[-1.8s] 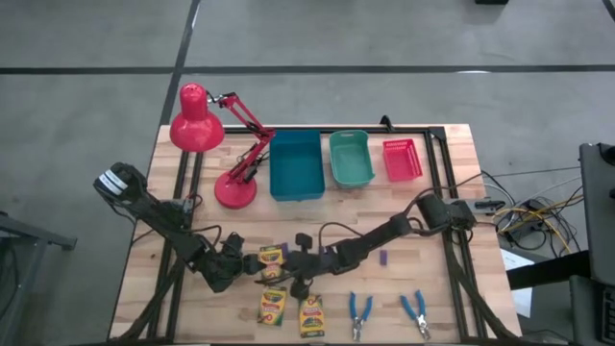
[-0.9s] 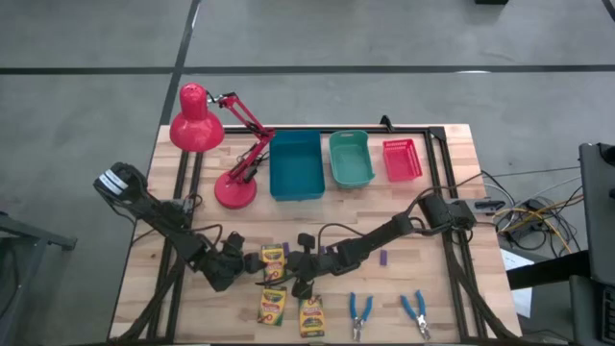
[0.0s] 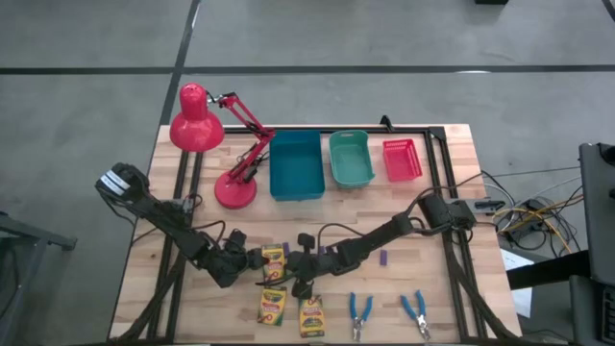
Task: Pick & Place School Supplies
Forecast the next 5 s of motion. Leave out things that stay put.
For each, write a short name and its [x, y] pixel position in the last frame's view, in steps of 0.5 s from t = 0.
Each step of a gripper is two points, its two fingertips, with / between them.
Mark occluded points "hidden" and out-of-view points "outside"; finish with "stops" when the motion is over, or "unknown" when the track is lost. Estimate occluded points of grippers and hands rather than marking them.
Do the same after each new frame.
yellow crayon box: [273, 263] [273, 263] [274, 263] [275, 262] [276, 261] [278, 251] [279, 209] [285, 177] [289, 179] [293, 184] [295, 186]
robot's left gripper: [263, 260]/[269, 259] [267, 259]/[269, 259] [267, 259]/[269, 259] [268, 259]/[269, 259] [269, 258]/[271, 258] [271, 253]/[272, 253] [269, 205]/[270, 207] [280, 177]/[281, 178] [285, 178]/[287, 179] [287, 173]/[290, 176] [293, 174]/[297, 178]
robot's right gripper: [284, 267]/[284, 267] [284, 267]/[284, 267] [283, 266]/[283, 266] [279, 261]/[279, 261] [290, 231]/[290, 231] [311, 204]/[311, 204] [313, 202]/[313, 202] [319, 196]/[319, 196] [322, 194]/[322, 194] stops

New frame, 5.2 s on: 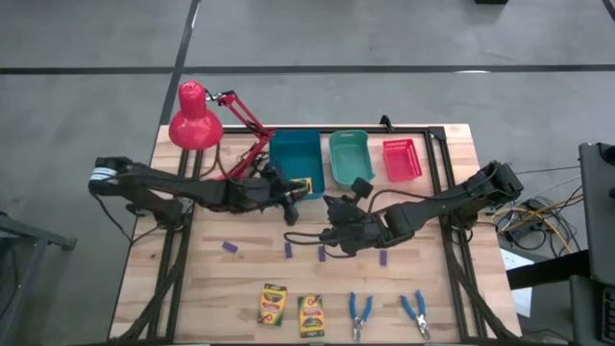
robot's left gripper: [305, 184]/[308, 189] [279, 229]/[281, 234] [261, 265]/[264, 270] [256, 274]/[255, 281] [249, 295]/[252, 299] [249, 293]/[252, 296] [247, 293]/[251, 295] [247, 293]/[251, 295] [249, 291]/[253, 293] [258, 309]/[261, 312] [270, 300]/[273, 302]
robot's right gripper: [324, 196]/[324, 196] [322, 209]/[322, 209] [309, 260]/[309, 260] [311, 266]/[311, 266] [298, 288]/[298, 288] [282, 310]/[282, 310] [276, 310]/[276, 310] [280, 305]/[280, 305] [283, 304]/[283, 304] [282, 304]/[282, 304] [288, 305]/[288, 305]

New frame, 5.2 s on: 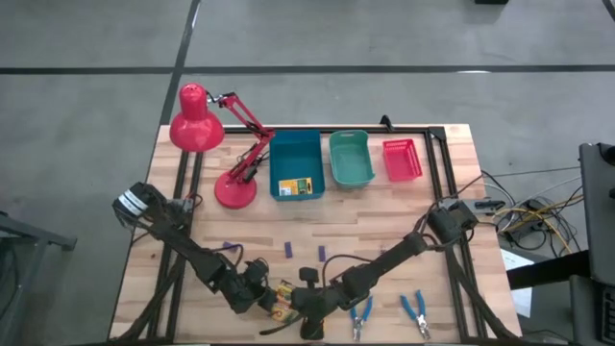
robot's left gripper: [273, 297]/[277, 299] [274, 301]/[278, 303] [275, 302]/[279, 303] [276, 302]/[279, 304] [274, 304]/[277, 306] [278, 306]/[281, 308] [278, 305]/[281, 307] [280, 302]/[283, 304] [282, 298]/[286, 300] stops
robot's right gripper: [289, 308]/[289, 308] [299, 303]/[299, 303] [296, 304]/[296, 304] [299, 305]/[299, 305] [301, 306]/[301, 306] [302, 306]/[302, 306] [305, 304]/[305, 304] [305, 304]/[305, 304] [305, 304]/[305, 304] [306, 304]/[306, 304] [302, 294]/[302, 294]

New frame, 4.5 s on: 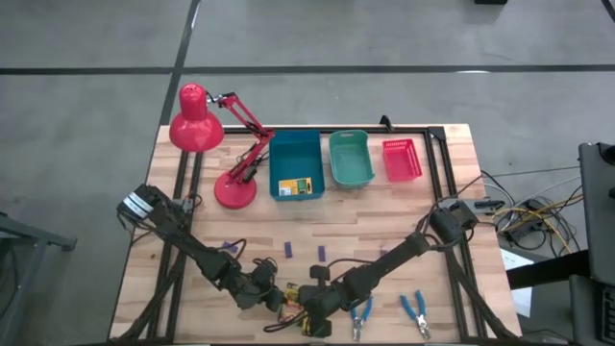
yellow crayon box: [293, 304] [294, 304] [295, 304] [295, 302] [295, 299] [295, 237] [289, 190] [291, 175] [293, 174] [296, 179] [299, 181]
robot's left gripper: [286, 299]/[287, 300] [286, 299]/[287, 300] [286, 299]/[287, 300] [286, 299]/[287, 299] [289, 294]/[289, 295] [284, 237]/[285, 238] [282, 193]/[283, 194] [284, 175]/[286, 176] [288, 172]/[290, 174] [288, 170]/[291, 172] [312, 185]/[315, 188]
robot's right gripper: [306, 304]/[306, 304] [302, 294]/[302, 294] [299, 284]/[299, 284] [304, 272]/[304, 272] [324, 250]/[324, 250] [338, 240]/[338, 240] [354, 227]/[354, 227] [366, 214]/[366, 214] [366, 208]/[366, 208] stops

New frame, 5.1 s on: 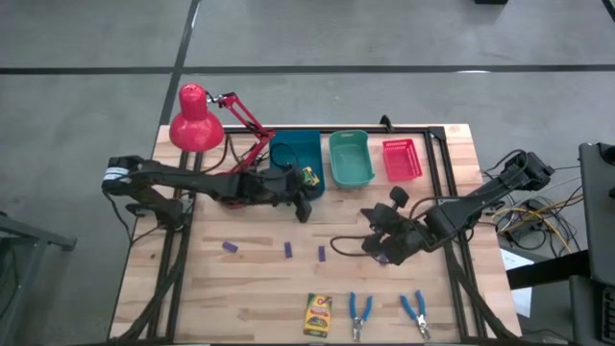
yellow crayon box: [317, 315] [317, 315] [317, 315] [316, 314] [312, 311] [309, 308] [307, 306] [304, 303] stops
robot's left gripper: [320, 190]/[322, 193] [321, 214]/[324, 217] [307, 263]/[310, 265] [301, 295]/[304, 297] [298, 305]/[299, 306] [282, 299]/[283, 300] [281, 299]/[282, 300] [281, 299]/[282, 300] [282, 297]/[283, 298] [278, 304]/[279, 305] [282, 305]/[283, 306]
robot's right gripper: [360, 211]/[360, 211] [338, 236]/[338, 236] [329, 286]/[329, 286] [321, 310]/[321, 310] [314, 327]/[314, 327] [307, 320]/[307, 320] [298, 311]/[298, 311] [290, 319]/[290, 319] [294, 314]/[294, 314] [297, 317]/[297, 317] [297, 318]/[297, 318]

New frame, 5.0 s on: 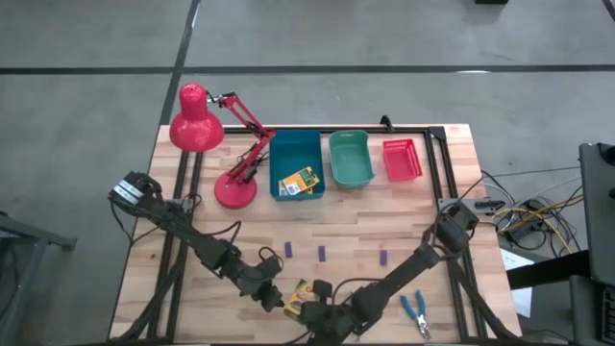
robot's left gripper: [282, 305]/[283, 306] [283, 302]/[284, 303] [282, 300]/[283, 302] [282, 296]/[286, 300] [283, 296]/[288, 301] [285, 295]/[289, 300] [289, 288]/[293, 294] stops
robot's right gripper: [297, 318]/[297, 318] [297, 318]/[297, 318] [292, 320]/[292, 320] [292, 319]/[292, 319] [292, 319]/[292, 319] [292, 319]/[292, 319] [292, 319]/[292, 319] [301, 305]/[301, 305] [311, 304]/[311, 304] [312, 307]/[312, 307] [311, 309]/[311, 309]

